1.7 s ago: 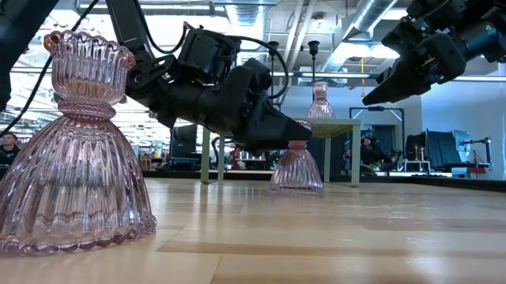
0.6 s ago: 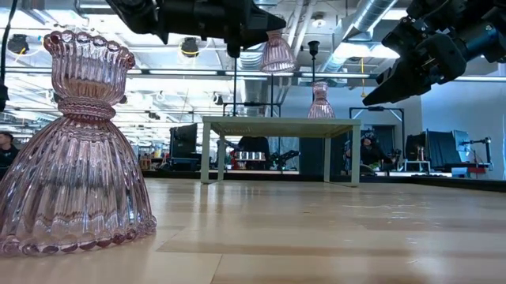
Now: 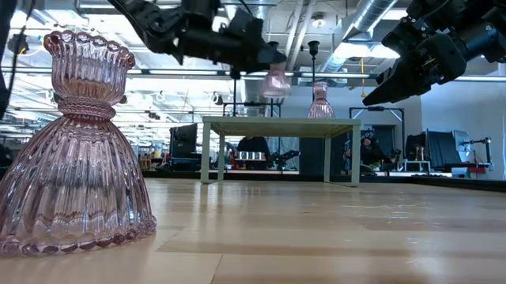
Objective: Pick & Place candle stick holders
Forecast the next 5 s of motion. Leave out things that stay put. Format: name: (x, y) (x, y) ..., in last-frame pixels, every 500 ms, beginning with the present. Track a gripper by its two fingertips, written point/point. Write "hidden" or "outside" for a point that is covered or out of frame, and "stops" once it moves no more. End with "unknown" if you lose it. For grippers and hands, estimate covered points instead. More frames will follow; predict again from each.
pink ribbed glass candlestick holder: (276, 77) (277, 87) (279, 97) (280, 103) stops
robot's left gripper: (280, 64)/(285, 60) (285, 84)/(291, 81) (285, 94)/(291, 91) (285, 94)/(291, 90) (282, 97)/(290, 93) (281, 99)/(291, 93) (281, 98)/(294, 91) (264, 81)/(274, 72) (227, 85)/(235, 72) (207, 89)/(198, 70) (171, 76)/(145, 63)

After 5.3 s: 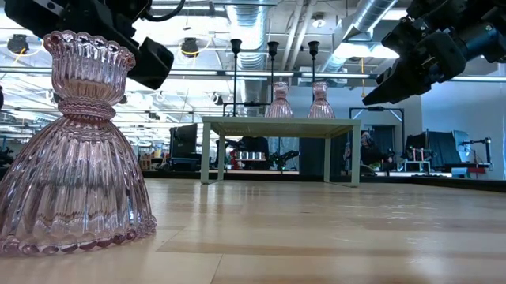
pink ribbed glass candlestick holder: (79, 150) (79, 150) (79, 150) (79, 150) (79, 150) (79, 150) (79, 150) (79, 150) (79, 150) (87, 150) (93, 150)
robot's left gripper: (171, 79)/(147, 67) (173, 76)/(148, 63) (150, 83)/(114, 75) (130, 121)/(79, 116) (132, 131)/(77, 130) (133, 128)/(79, 126) (132, 113)/(75, 110) (131, 111)/(74, 102) (145, 112)/(74, 101) (142, 112)/(38, 100) (192, 121)/(97, 95)

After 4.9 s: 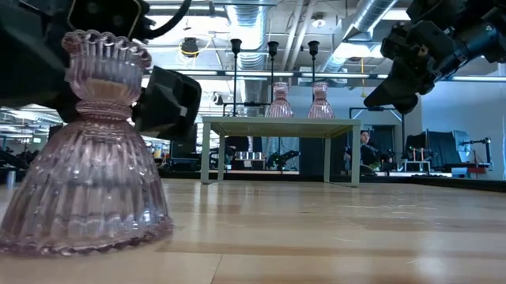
pink ribbed glass candlestick holder: (92, 150) (96, 150) (96, 150) (98, 148) (100, 147) (143, 108) (186, 70) (222, 44) (232, 70) (241, 94) (237, 98)
robot's left gripper: (188, 121)/(92, 101) (201, 147)/(93, 116) (198, 130)/(100, 95) (187, 126)/(122, 102) (187, 124)/(128, 102) (192, 120)/(148, 97) (221, 81)/(196, 59) (244, 31)/(241, 19) (250, 60)/(254, 54) (249, 88)/(255, 85) (245, 92)/(252, 89)

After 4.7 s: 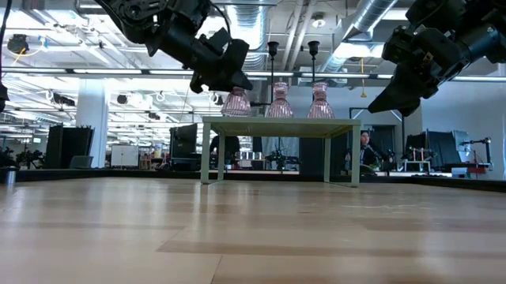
robot's left gripper: (245, 91)/(252, 89) (245, 96)/(252, 94) (244, 99)/(252, 96) (245, 98)/(253, 95) (245, 97)/(254, 94) (243, 97)/(257, 92) (239, 68)/(254, 59) (260, 21)/(263, 11) (249, 61)/(249, 61) (241, 74)/(241, 74) (249, 87)/(249, 87)

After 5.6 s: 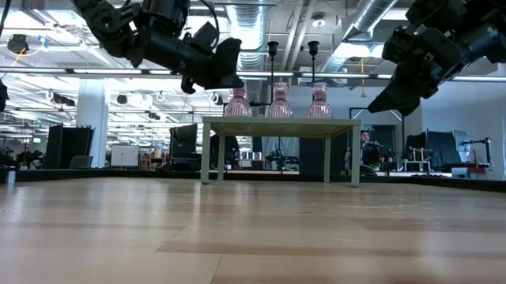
robot's left gripper: (244, 87)/(244, 87) (243, 87)/(243, 87) (240, 89)/(240, 89) (249, 84)/(249, 84) (254, 64)/(254, 64) (216, 29)/(216, 29) (200, 46)/(200, 46) (198, 54)/(198, 54) (177, 64)/(177, 63) (132, 35)/(131, 35) (118, 47)/(118, 47)
robot's right gripper: (369, 110)/(369, 110) (369, 110)/(369, 110) (369, 110)/(369, 110) (369, 110)/(369, 110) (369, 110)/(369, 110) (367, 107)/(367, 107) (365, 104)/(365, 104) (365, 104)/(365, 104) (370, 74)/(370, 74) (388, 53)/(388, 53) (411, 34)/(411, 34)

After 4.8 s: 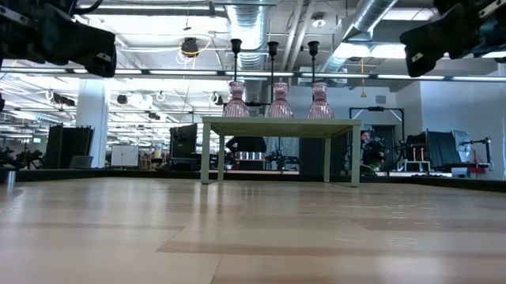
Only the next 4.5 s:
robot's left gripper: (122, 49)/(121, 49) (120, 54)/(120, 54) (119, 74)/(118, 74) stops
robot's right gripper: (400, 40)/(400, 40) (426, 30)/(426, 30) (419, 43)/(419, 43) (412, 60)/(412, 60) (406, 65)/(406, 65) stops

